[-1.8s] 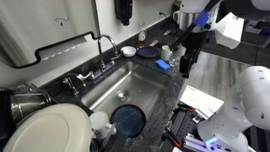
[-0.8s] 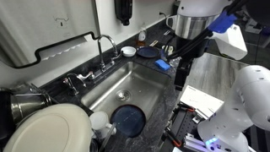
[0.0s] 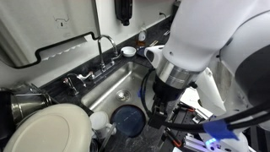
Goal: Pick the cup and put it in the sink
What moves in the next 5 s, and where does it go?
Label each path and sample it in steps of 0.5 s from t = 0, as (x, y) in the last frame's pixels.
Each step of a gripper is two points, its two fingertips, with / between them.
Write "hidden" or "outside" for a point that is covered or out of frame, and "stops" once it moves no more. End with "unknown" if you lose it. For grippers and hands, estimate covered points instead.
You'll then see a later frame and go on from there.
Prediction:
gripper: (155, 99)/(151, 121) (141, 110)/(137, 132) (137, 113)/(133, 135) (136, 112)/(130, 133) (130, 114)/(125, 137) (127, 120)/(124, 145) (126, 119)/(121, 142) (124, 118)/(118, 140) (117, 118)/(110, 140) (114, 118)/(107, 140) (111, 120)/(104, 136)

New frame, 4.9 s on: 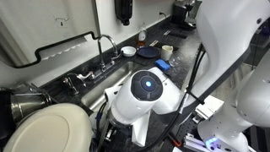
white mug: (101, 125) (99, 123) (106, 108) (113, 93) (121, 77) (134, 76) (137, 80) (135, 82) (135, 82) (134, 80) (133, 80)
gripper: (111, 119)/(104, 137) (107, 125)/(104, 132) (106, 126)/(104, 130) (109, 103)/(107, 105) (127, 85)/(125, 86) (141, 82)/(139, 84) (143, 88)/(141, 89) (140, 89)/(139, 91) (140, 89)/(139, 91) (139, 87)/(137, 88) (139, 86)/(137, 87)

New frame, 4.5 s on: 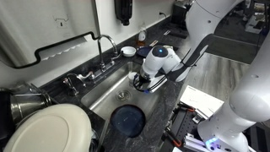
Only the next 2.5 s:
gripper: (139, 87)/(137, 88) (139, 86)/(137, 87) (136, 86)/(134, 87) (135, 87)/(133, 89) (138, 85)/(131, 89) (144, 87)/(136, 93)

